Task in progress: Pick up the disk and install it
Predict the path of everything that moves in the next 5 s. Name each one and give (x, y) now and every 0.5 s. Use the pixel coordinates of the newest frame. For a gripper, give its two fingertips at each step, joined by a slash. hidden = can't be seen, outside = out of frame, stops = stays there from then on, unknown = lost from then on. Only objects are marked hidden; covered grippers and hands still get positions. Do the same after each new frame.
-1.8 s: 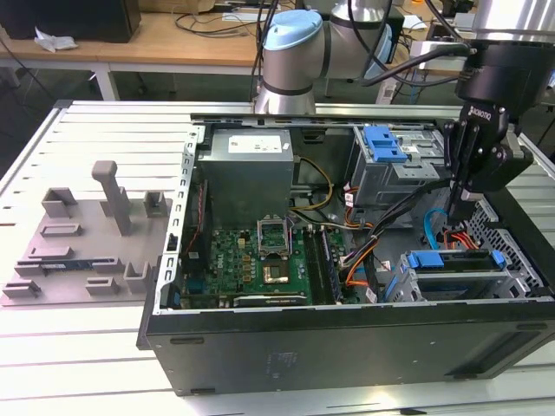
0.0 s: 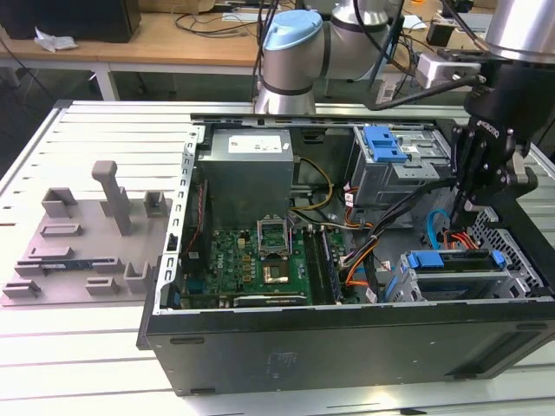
gripper: (458, 218)/(460, 222) (460, 221)/(462, 225) (461, 223)/(463, 227) (462, 226)/(463, 230) (462, 228)/(464, 232) (464, 233)/(466, 238) (464, 233)/(466, 238) (465, 235)/(467, 240) stops

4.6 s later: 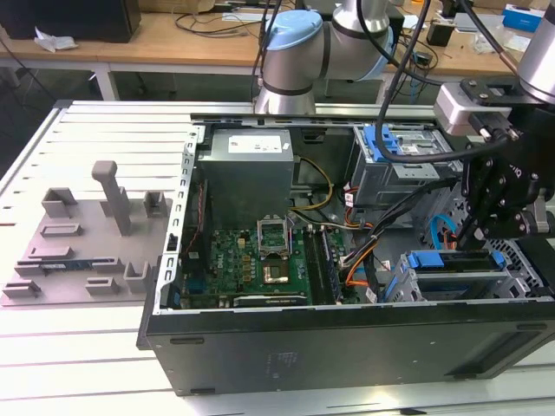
gripper: (466, 239)/(468, 243) (465, 239)/(467, 244) (465, 240)/(467, 244) (465, 241)/(467, 245) (465, 242)/(467, 246) (464, 244)/(466, 248) (463, 246)/(465, 250) (461, 248)/(464, 252) (459, 248)/(462, 255) (466, 226)/(477, 249) (476, 219)/(482, 229)

